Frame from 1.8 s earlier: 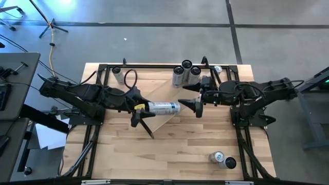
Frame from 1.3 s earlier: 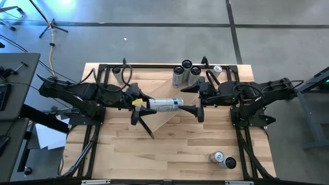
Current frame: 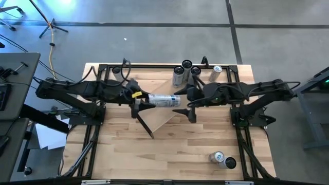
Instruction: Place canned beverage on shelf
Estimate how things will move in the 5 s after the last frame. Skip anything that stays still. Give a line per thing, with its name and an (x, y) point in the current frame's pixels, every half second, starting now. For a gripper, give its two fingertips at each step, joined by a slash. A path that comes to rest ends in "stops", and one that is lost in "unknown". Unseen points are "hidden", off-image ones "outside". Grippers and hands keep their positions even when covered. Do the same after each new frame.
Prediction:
silver beverage can with black lid: (163, 101) (164, 105) stops
robot's left gripper: (153, 96)/(154, 103) (156, 100)/(158, 107) (158, 103)/(160, 109) stops
robot's right gripper: (173, 110)/(174, 95) (167, 114)/(168, 100) (166, 116)/(168, 102) (165, 115)/(167, 101) (165, 115)/(166, 101) (164, 115)/(166, 101) (164, 114)/(167, 100) stops

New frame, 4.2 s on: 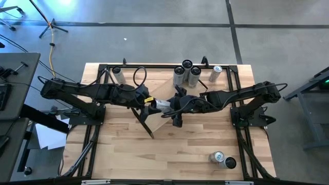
silver beverage can with black lid: (165, 106) (165, 107) (165, 107) (169, 106) (181, 103) (191, 108) (193, 102) (188, 99) (184, 97) (181, 97) (180, 97)
robot's left gripper: (158, 102)/(160, 110) (158, 102)/(160, 110) (158, 103)/(160, 113) (150, 101)/(149, 113) (146, 97)/(146, 110) (146, 96)/(147, 109) (146, 96)/(147, 108) (146, 94)/(148, 106) stops
robot's right gripper: (164, 112)/(166, 102) (165, 112)/(166, 102) (165, 113)/(167, 102) (169, 113)/(171, 102) (183, 110)/(184, 99) (192, 115)/(194, 105) (189, 107)/(191, 99) (185, 101)/(188, 94) (178, 102)/(182, 95) (176, 99)/(180, 92) (175, 100)/(179, 93)

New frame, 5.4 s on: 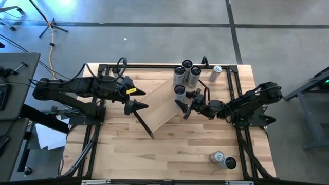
robot's right gripper: (175, 100)/(179, 92) (175, 100)/(179, 92) (174, 102)/(178, 94) (173, 105)/(178, 95) (173, 106)/(179, 95) (173, 106)/(179, 95) (175, 108)/(181, 96) (183, 113)/(188, 100) (195, 120)/(197, 106) stops

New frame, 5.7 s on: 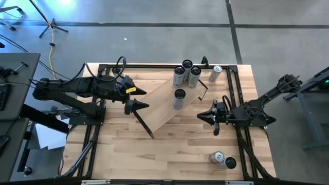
robot's left gripper: (147, 93)/(149, 104) (149, 99)/(149, 102) (146, 100)/(146, 100) (146, 99)/(146, 99) (146, 102)/(146, 102) stops
robot's right gripper: (197, 116)/(197, 115) (197, 116)/(197, 116) (197, 116)/(197, 116) (192, 122)/(192, 122) (175, 122)/(175, 122) (176, 119)/(176, 119) (176, 113)/(176, 113) (175, 109)/(175, 109) (176, 106)/(176, 106) (176, 104)/(176, 104) (179, 102)/(179, 102)

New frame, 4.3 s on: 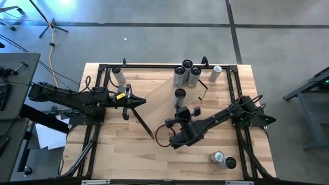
silver beverage can with black lid: (179, 99) (181, 97) (183, 94) (183, 93) (183, 92) (183, 92) (183, 92) (183, 92) (182, 91) stops
robot's right gripper: (176, 105)/(176, 105) (177, 103)/(177, 103) (183, 100)/(183, 100) (182, 100)/(182, 100) (178, 98)/(178, 98) (177, 102)/(177, 102) (189, 106)/(189, 106) (192, 98)/(192, 98) (185, 100)/(185, 100) (188, 92)/(188, 92) (186, 91)/(186, 91)

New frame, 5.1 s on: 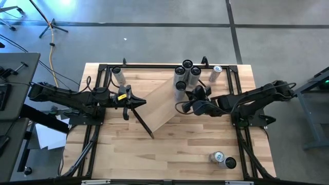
silver beverage can with black lid: (180, 91) (177, 93) (173, 92) (173, 92) (173, 92) (175, 91) (179, 89) (183, 87) stops
robot's left gripper: (146, 102)/(146, 102) (146, 102)/(146, 102) (146, 102)/(146, 102) (142, 97)/(142, 98) stops
robot's right gripper: (186, 92)/(186, 92) (183, 95)/(183, 95) (173, 100)/(173, 100) (160, 101)/(160, 101) (158, 94)/(158, 94) (164, 92)/(164, 92) (172, 90)/(172, 90) (176, 88)/(176, 88) (171, 93)/(171, 93) (174, 105)/(174, 105) (183, 115)/(183, 115)

